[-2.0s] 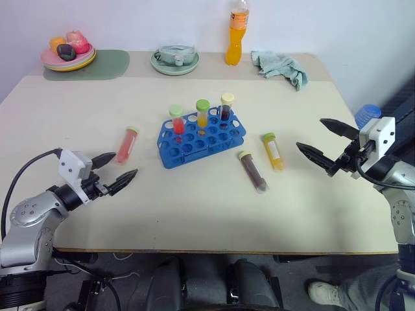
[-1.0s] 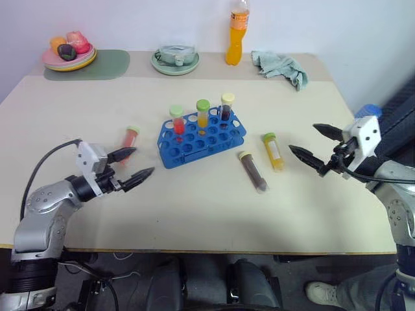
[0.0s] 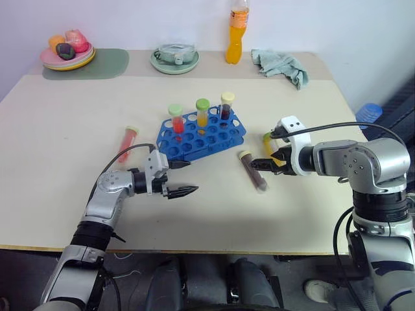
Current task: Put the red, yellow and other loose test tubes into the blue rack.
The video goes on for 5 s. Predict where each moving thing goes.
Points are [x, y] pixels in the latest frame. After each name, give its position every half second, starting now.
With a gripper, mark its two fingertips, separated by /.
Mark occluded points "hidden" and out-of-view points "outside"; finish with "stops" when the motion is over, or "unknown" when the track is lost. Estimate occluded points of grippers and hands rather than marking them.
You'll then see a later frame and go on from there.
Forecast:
brown test tube with cream cap: [254, 172] [254, 172] [252, 170] [249, 167] [244, 147] [233, 112] [230, 112] [235, 113] [235, 117] [234, 125] [232, 131]
left gripper: [191, 163]/[199, 187] [198, 165]/[203, 192] [194, 163]/[200, 190] [189, 161]/[196, 187] [181, 155]/[189, 180] [166, 144]/[178, 167] [152, 139]/[168, 162] [148, 138]/[165, 162] [147, 138]/[164, 162] [148, 138]/[164, 162] [153, 137]/[170, 162]
right gripper: [250, 164]/[270, 155] [248, 161]/[267, 154] [243, 161]/[259, 154] [238, 161]/[250, 153] [231, 140]/[244, 132] [225, 99]/[241, 95] [223, 100]/[239, 99] [229, 101]/[244, 100] [229, 106]/[244, 105] [228, 111]/[245, 106] [226, 107]/[250, 91]

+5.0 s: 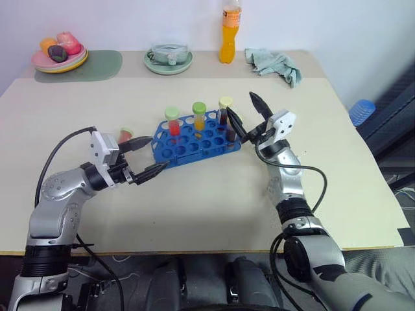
yellow test tube with green cap: hidden [273, 149] [273, 149] [271, 150] [270, 149] [270, 146] [241, 138] [211, 131] [199, 127] [202, 126] [205, 128]
left gripper: [153, 137]/[170, 162] [160, 135]/[175, 160] [162, 137]/[178, 161] [162, 140]/[177, 163] [164, 146]/[176, 170] [168, 152]/[177, 179] [159, 150]/[171, 174] [150, 148]/[165, 169] [145, 148]/[162, 169] stops
right gripper: [226, 107]/[250, 91] [255, 89]/[279, 76] [268, 133]/[285, 111] [263, 140]/[282, 133] [258, 145]/[275, 135] [258, 142]/[270, 134] [230, 132]/[244, 125] [201, 122]/[218, 117] [188, 117]/[206, 112] [191, 116]/[208, 111] [195, 118]/[212, 114]

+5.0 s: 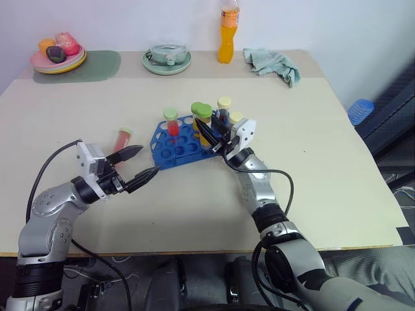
yellow test tube with green cap: [205, 128] [203, 128] [206, 132] [208, 137] [209, 137] [211, 137] stops
red test tube with light green cap: [121, 146] [121, 146] [121, 146] [121, 146] [122, 146] [125, 145] [126, 144] [125, 144] [122, 143] [129, 134] [152, 126]
left gripper: [143, 146]/[160, 167] [141, 146]/[158, 168] [139, 144]/[157, 166] [126, 127]/[148, 143] [97, 108]/[122, 111] [94, 124]/[118, 121] [117, 130]/[137, 134] [117, 133]/[139, 134] [120, 136]/[132, 138] [125, 128]/[138, 131] [147, 120]/[163, 125]
right gripper: [195, 118]/[212, 114] [193, 119]/[210, 114] [193, 121]/[212, 110] [193, 124]/[215, 102] [215, 148]/[234, 121] [231, 150]/[246, 116] [234, 147]/[247, 113] [234, 141]/[250, 108] [234, 143]/[251, 109] [237, 149]/[253, 118] [241, 161]/[257, 132]

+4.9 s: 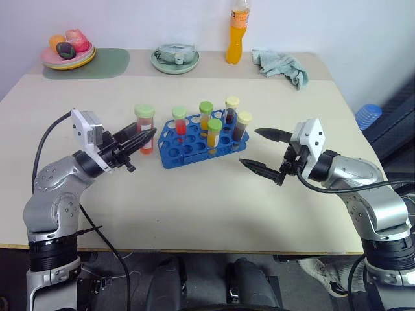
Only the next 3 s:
red test tube with light green cap: [146, 129] [178, 117] [184, 123] [190, 130] [192, 134] [189, 138] [186, 141]
left gripper: [140, 122]/[157, 128] [172, 108]/[187, 113] [180, 116]/[194, 122] [187, 123]/[201, 130] [184, 130]/[198, 139] [168, 140]/[185, 154] [152, 151]/[172, 169]
right gripper: [239, 159]/[254, 130] [246, 167]/[268, 140] [247, 166]/[270, 140] [248, 165]/[272, 139] [254, 164]/[278, 140] [267, 165]/[290, 143] [280, 166]/[302, 146]

